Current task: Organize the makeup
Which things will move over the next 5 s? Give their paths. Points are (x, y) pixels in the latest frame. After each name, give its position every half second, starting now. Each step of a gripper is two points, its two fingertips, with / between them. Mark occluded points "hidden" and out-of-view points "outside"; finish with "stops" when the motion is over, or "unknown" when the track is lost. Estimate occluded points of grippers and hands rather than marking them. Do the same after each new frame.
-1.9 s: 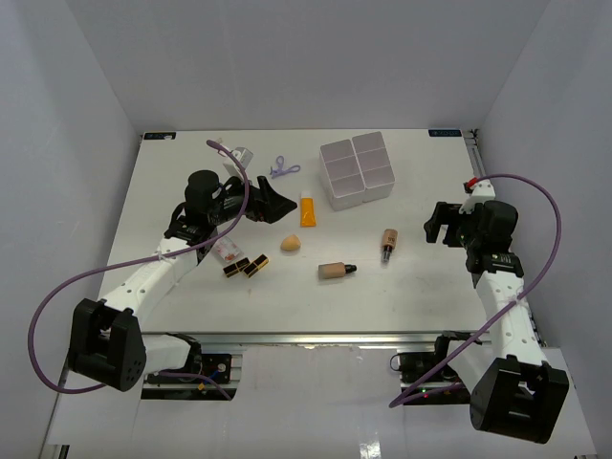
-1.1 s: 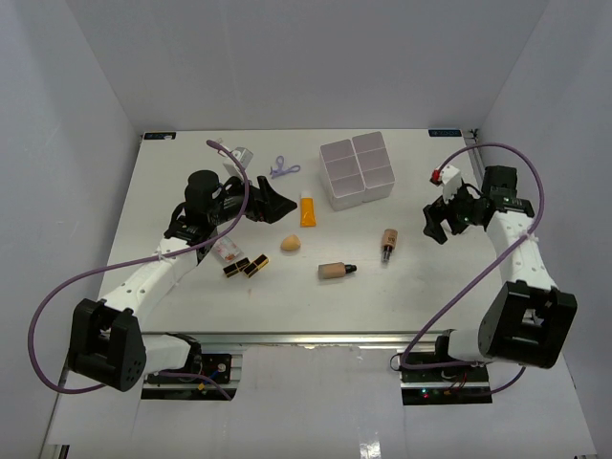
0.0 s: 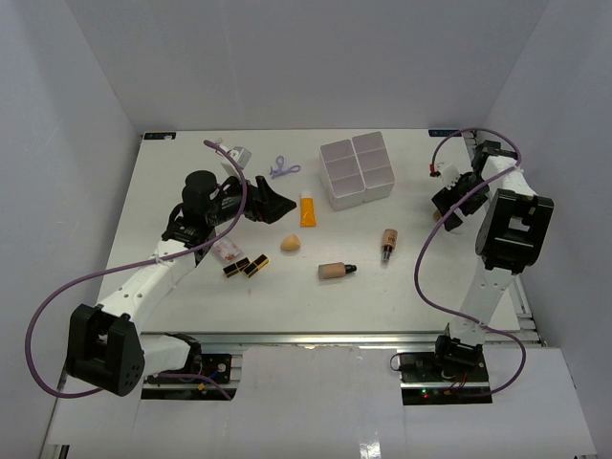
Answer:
beige tube with white cap: (447, 223) (447, 223) (447, 223) (440, 218) (402, 175) (374, 131) (374, 126) (373, 128) (361, 148) stops
robot's left gripper: (276, 196)/(295, 203) (276, 196)/(295, 203) (275, 195)/(294, 202) (275, 195)/(294, 202) (275, 195)/(294, 202) (273, 195)/(293, 202) (274, 200)/(294, 206) (274, 200)/(294, 206) (275, 200)/(294, 206) (278, 201)/(296, 206) (284, 215)/(303, 218)
robot's right gripper: (447, 230)/(464, 215) (444, 234)/(459, 219) (444, 232)/(457, 218) (441, 231)/(453, 220) (402, 189)/(415, 176) (360, 137)/(377, 127) (364, 121)/(383, 117) (363, 129)/(381, 125) (358, 135)/(383, 129) (361, 144)/(381, 128) (369, 229)/(384, 215)

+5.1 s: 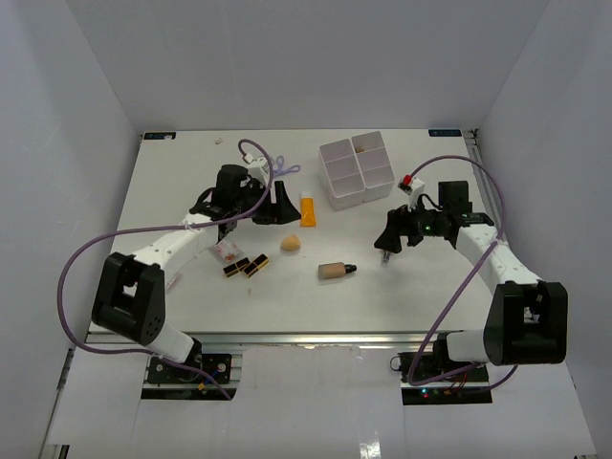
orange tube with white cap: (307, 208) (307, 208) (307, 209) (305, 209) (302, 204) (316, 183) (347, 151) (363, 137) (374, 126) (367, 129) (365, 129)
robot's left gripper: (282, 215)/(301, 216) (292, 199)/(315, 200) (290, 200)/(312, 201) (295, 204)/(310, 206) (296, 209)/(300, 209) (319, 176)/(322, 176) (364, 133)/(366, 135) (378, 122)/(382, 127) (373, 116)/(378, 119) (366, 123)/(372, 126) (363, 120)/(372, 125)
robot's right gripper: (375, 243)/(392, 232) (389, 230)/(407, 218) (394, 227)/(412, 215) (394, 227)/(413, 216) (396, 226)/(414, 215) (396, 226)/(414, 215) (396, 227)/(413, 216) (394, 230)/(411, 220) stops

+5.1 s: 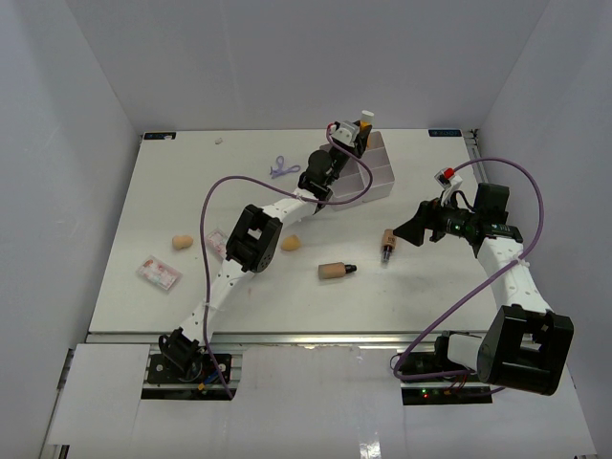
orange tube with white cap: (365, 129) (365, 131) hidden hidden hidden (364, 145) (364, 145) (363, 145) stops
robot's left gripper: (363, 120)/(372, 125) (362, 123)/(372, 128) (362, 132)/(377, 141) (364, 136)/(384, 149) (356, 109)/(380, 126) (288, 192)/(307, 200) (272, 196)/(293, 206) (262, 191)/(284, 201) stops
robot's right gripper: (394, 230)/(410, 221) (394, 230)/(410, 221) (394, 230)/(410, 221) (394, 232)/(410, 221) (394, 235)/(410, 223) (398, 251)/(403, 222) (406, 259)/(392, 230) (398, 258)/(381, 234) (398, 254)/(381, 233) (395, 250)/(381, 232) (390, 247)/(383, 235)

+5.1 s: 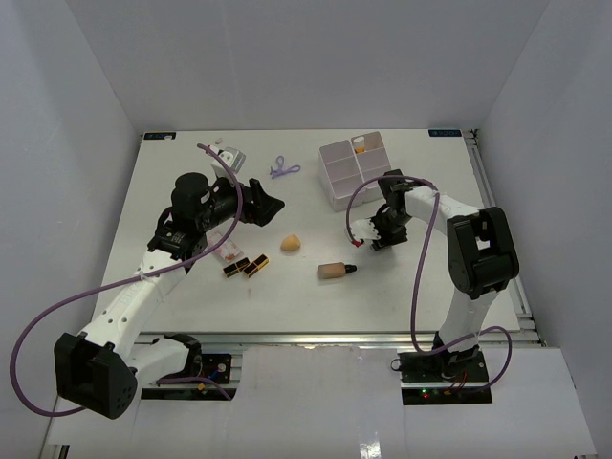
tan BB cream pump tube: hidden hidden hidden hidden (378, 161) (384, 159) (388, 159) (384, 166) (382, 168) (379, 174) (376, 181)
robot's right gripper: (389, 245)/(382, 233) (385, 249)/(378, 228) (385, 243)/(379, 232) (372, 221)/(370, 210) (368, 167)/(375, 158) (376, 162)/(386, 156) (379, 162)/(390, 157) (377, 166)/(387, 161) (375, 168)/(385, 164) (374, 167)/(386, 162) (375, 165)/(385, 159)

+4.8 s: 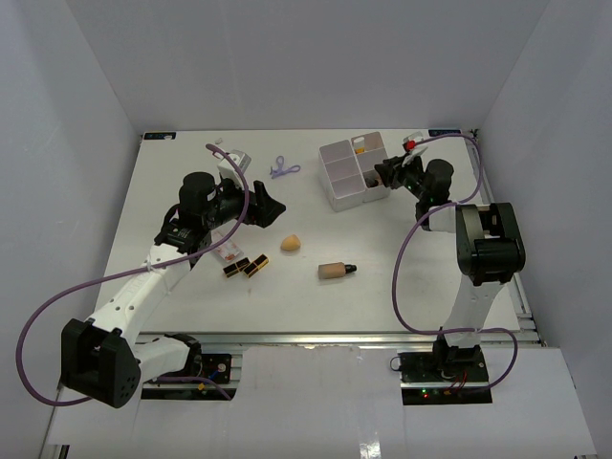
foundation bottle with black cap: (337, 271) (337, 271) (337, 271) (337, 271) (337, 270) (357, 226) (382, 179) (388, 175) stops
robot's right gripper: (376, 165)/(385, 160) (365, 179)/(375, 159) (349, 281)/(338, 252) (338, 284)/(331, 258) (335, 276)/(332, 264) (345, 252)/(344, 241) (370, 184)/(371, 173) (381, 181)/(383, 171) (389, 174)/(391, 163) (390, 175)/(390, 164) (387, 180)/(387, 169)

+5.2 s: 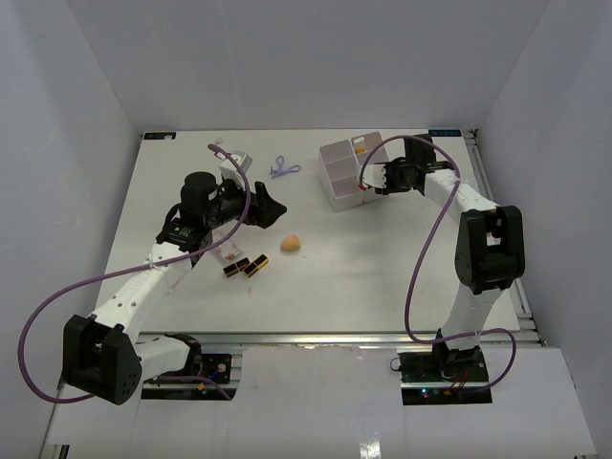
peach teardrop makeup sponge: (291, 243) (291, 243) (291, 243) (291, 243) (291, 243) (291, 243) (288, 245) (292, 236) (302, 219) (340, 175) (374, 154)
robot's right gripper: (389, 183)/(388, 173) (390, 184)/(389, 165) (387, 180)/(389, 152) (352, 210)/(357, 181) (318, 222)/(330, 207) (296, 231)/(313, 225) (285, 245)/(297, 241) (291, 243)/(292, 243) (306, 217)/(306, 217) (373, 149)/(373, 149) (380, 155)/(381, 155)

